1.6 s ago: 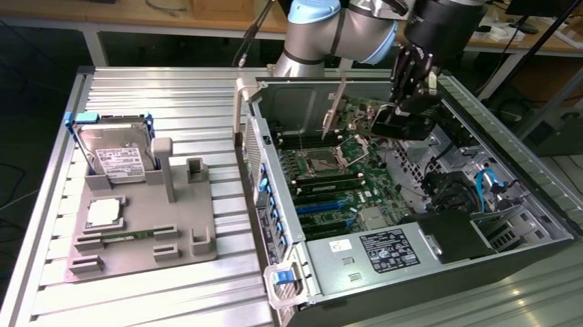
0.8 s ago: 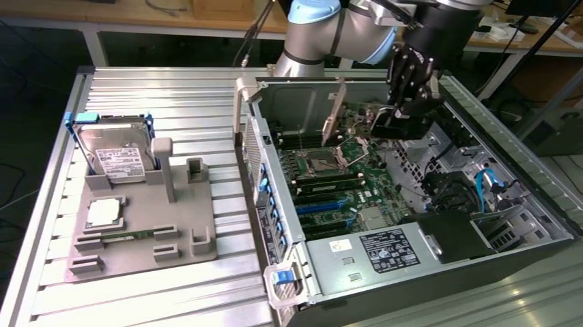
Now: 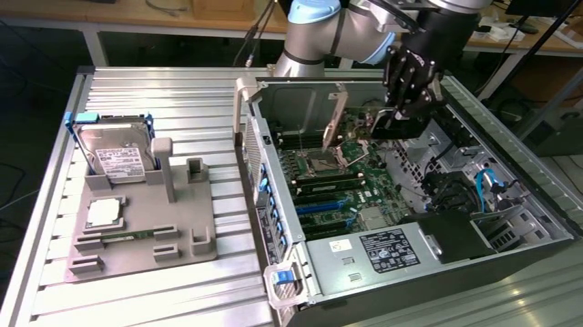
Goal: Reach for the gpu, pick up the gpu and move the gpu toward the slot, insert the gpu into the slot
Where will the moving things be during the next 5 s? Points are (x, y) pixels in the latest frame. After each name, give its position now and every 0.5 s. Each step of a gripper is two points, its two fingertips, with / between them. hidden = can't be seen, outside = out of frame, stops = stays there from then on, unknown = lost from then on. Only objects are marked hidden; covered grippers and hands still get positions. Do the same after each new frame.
graphics card: (378, 120) (372, 124) (367, 128) (361, 132) (359, 137) (358, 143) (355, 149) (349, 153) (345, 156) (343, 158) (341, 161)
black robot gripper: (401, 118)/(396, 110) (395, 121)/(390, 113) (389, 125)/(385, 117) (383, 128)/(379, 120) (381, 134)/(378, 126) (379, 140)/(376, 132) (376, 145)/(372, 137) (369, 150)/(365, 142) (365, 154)/(361, 146) (362, 157)/(359, 149) (359, 161)/(356, 153)

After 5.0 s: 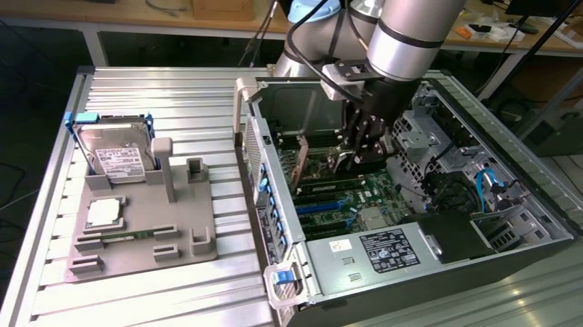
graphics card: (341, 161) (340, 165) (339, 169) (337, 172) (335, 175) (332, 179) (330, 182) (328, 184) (326, 187) stops
black robot gripper: (359, 161)/(356, 153) (357, 165)/(354, 157) (355, 170)/(352, 162) (353, 174)/(350, 165) (350, 177)/(347, 169) (347, 181)/(344, 173) (345, 184)/(342, 175) (343, 186)/(341, 178) (341, 188)/(339, 180) stops

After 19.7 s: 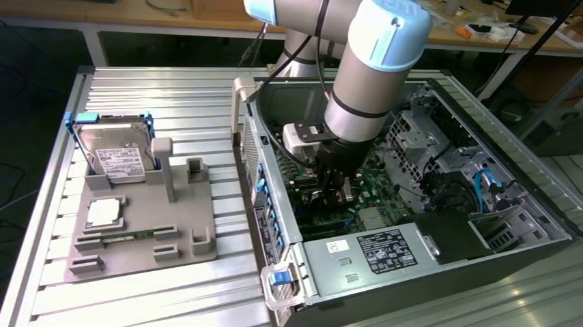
black robot gripper: (326, 201)/(324, 193) (326, 201)/(324, 193) (326, 201)/(324, 193) (326, 201)/(324, 193) (326, 202)/(324, 192) (326, 204)/(324, 192) (327, 202)/(325, 188) (328, 198)/(326, 183) (330, 194)/(327, 178) (330, 191)/(328, 175) (331, 187)/(328, 172)

